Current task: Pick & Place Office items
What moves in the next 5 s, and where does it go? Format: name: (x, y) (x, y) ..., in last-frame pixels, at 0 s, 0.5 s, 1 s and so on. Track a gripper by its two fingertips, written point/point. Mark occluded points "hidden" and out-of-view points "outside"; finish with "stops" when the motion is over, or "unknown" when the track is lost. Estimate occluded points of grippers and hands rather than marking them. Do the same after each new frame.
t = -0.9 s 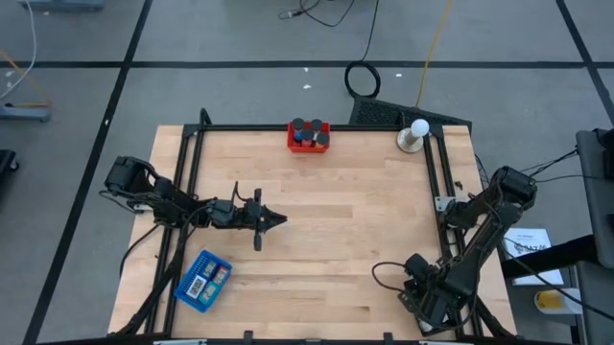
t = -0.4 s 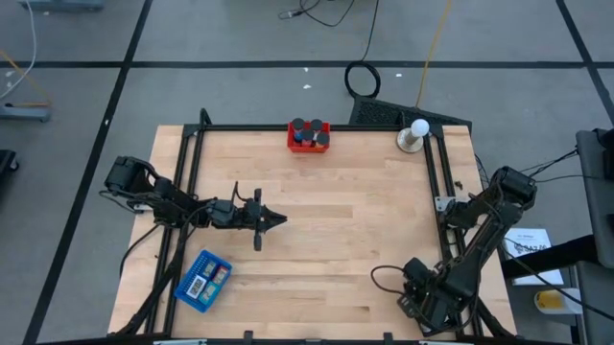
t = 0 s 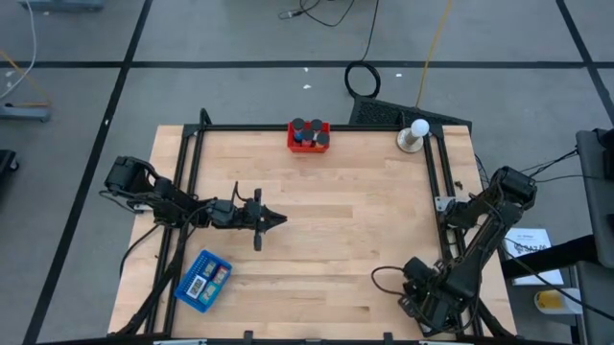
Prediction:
robot's left gripper: (288, 218)/(288, 220) (287, 220)/(287, 222) (287, 221)/(287, 224) (289, 202)/(289, 203) (274, 179)/(274, 179) (259, 169)/(259, 170) (245, 167)/(245, 167) (234, 165)/(234, 165) stops
robot's right gripper: (412, 292)/(419, 285) (408, 291)/(416, 284) (416, 292)/(425, 282) (370, 236)/(371, 233) (359, 199)/(359, 199) (377, 183)/(377, 183) (391, 172)/(391, 172) stops

